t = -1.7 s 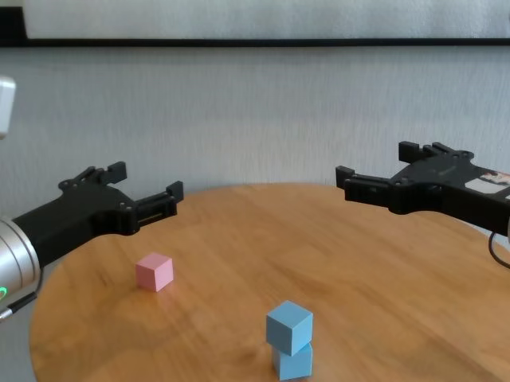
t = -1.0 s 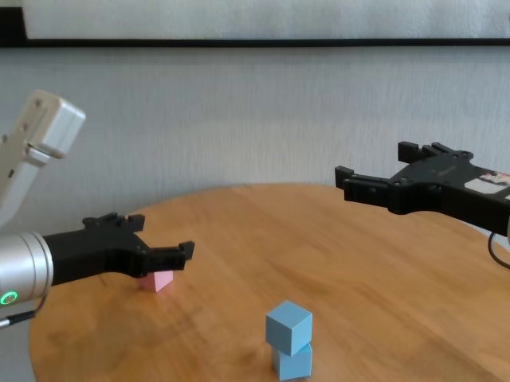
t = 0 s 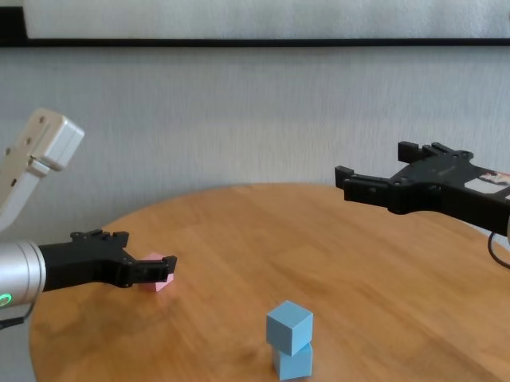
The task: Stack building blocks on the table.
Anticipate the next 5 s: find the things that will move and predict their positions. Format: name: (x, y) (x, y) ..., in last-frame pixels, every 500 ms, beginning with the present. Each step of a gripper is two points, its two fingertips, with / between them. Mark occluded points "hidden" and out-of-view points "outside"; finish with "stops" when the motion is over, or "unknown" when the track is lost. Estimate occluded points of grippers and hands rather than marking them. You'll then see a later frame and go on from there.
robot's left gripper: (126, 233)/(171, 254) (128, 231)/(172, 252) (130, 230)/(172, 250) (130, 236)/(172, 256) (129, 242)/(170, 261) (131, 243)/(172, 261) (131, 242)/(173, 259) (130, 246)/(171, 263) (129, 251)/(170, 267) (133, 256)/(169, 269) (139, 259)/(162, 267)

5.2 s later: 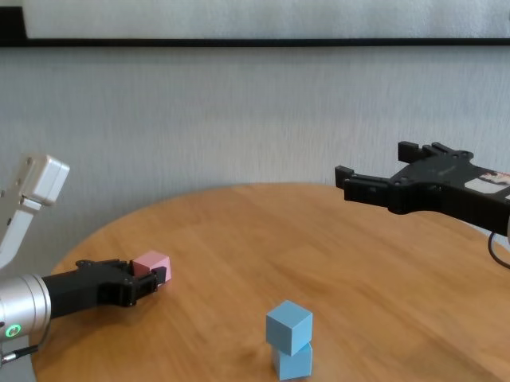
pink cube: (151, 269) (151, 268) (170, 272) (176, 269) (175, 264) (181, 256) (203, 238) (244, 236) (296, 252) (299, 276) (297, 283)
robot's left gripper: (140, 259)/(159, 267) (145, 257)/(162, 264) (161, 258)/(178, 267) (165, 256)/(182, 267) (165, 250)/(181, 261) (172, 237)/(189, 249) (199, 222)/(216, 234) (242, 219)/(261, 233) (280, 234)/(300, 249) (291, 257)/(311, 274) (286, 267)/(305, 283)

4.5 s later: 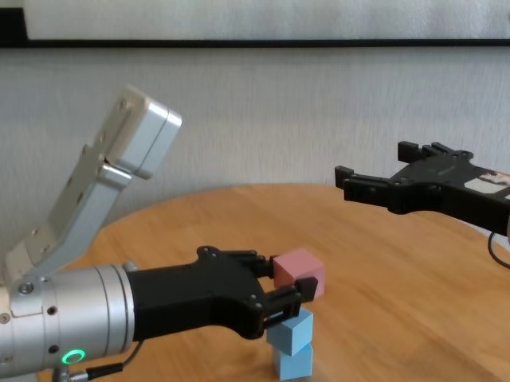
pink cube: (299, 276) (297, 283) (295, 289) (295, 296) (297, 301) (295, 303) (293, 302) (292, 300) stops
robot's left gripper: (291, 257)/(311, 274) (286, 267)/(305, 283) (283, 269)/(302, 285) (287, 276)/(306, 293) (288, 281)/(307, 298) (286, 284)/(305, 300) (285, 284)/(304, 300) (284, 282)/(303, 298) stops

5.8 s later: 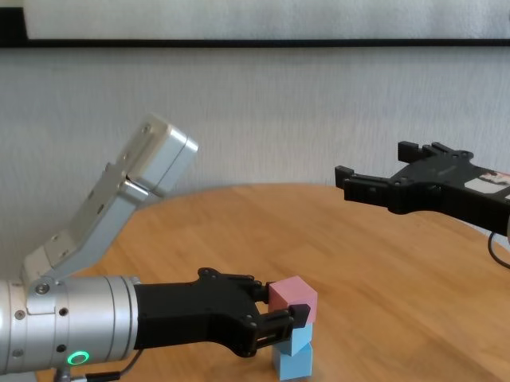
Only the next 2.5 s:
robot's left gripper: (284, 283)/(303, 300) (282, 274)/(308, 298) (255, 232)/(298, 265) (180, 166)/(237, 193) (159, 138)/(219, 159) (170, 145)/(228, 164)
robot's right gripper: (333, 172)/(390, 150) (333, 172)/(390, 150) (333, 172)/(390, 150) (336, 166)/(395, 143) (356, 150)/(420, 123) (368, 145)/(438, 111)

